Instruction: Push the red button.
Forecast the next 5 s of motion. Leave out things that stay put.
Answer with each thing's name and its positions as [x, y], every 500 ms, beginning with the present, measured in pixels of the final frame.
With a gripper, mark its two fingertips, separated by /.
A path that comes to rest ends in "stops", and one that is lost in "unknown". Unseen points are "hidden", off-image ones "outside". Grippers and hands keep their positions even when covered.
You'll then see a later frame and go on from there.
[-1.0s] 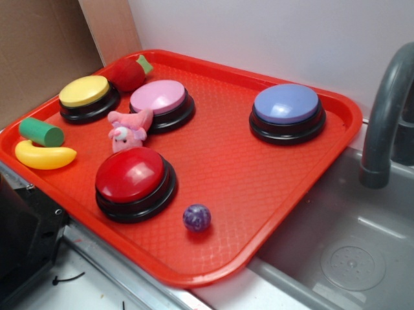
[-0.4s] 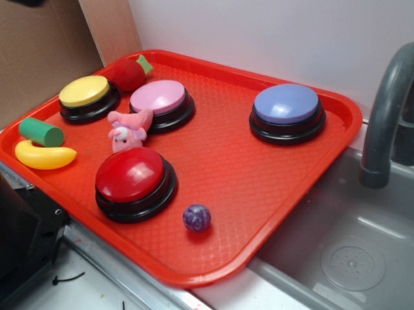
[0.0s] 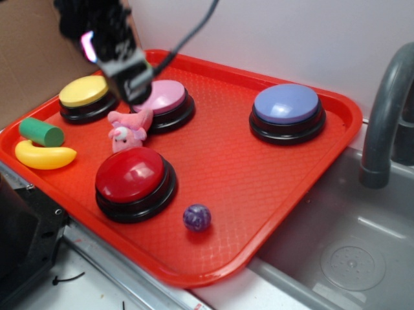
robot's right gripper: [96, 61]/[125, 92] [76, 105]/[98, 134] [76, 105]/[98, 133] [90, 141]/[111, 170] [106, 151]/[128, 182] [114, 154]/[136, 185] [102, 140]/[125, 171] [61, 101]/[87, 128] [34, 84]/[61, 109] [9, 56]/[39, 77] outside/[21, 41]

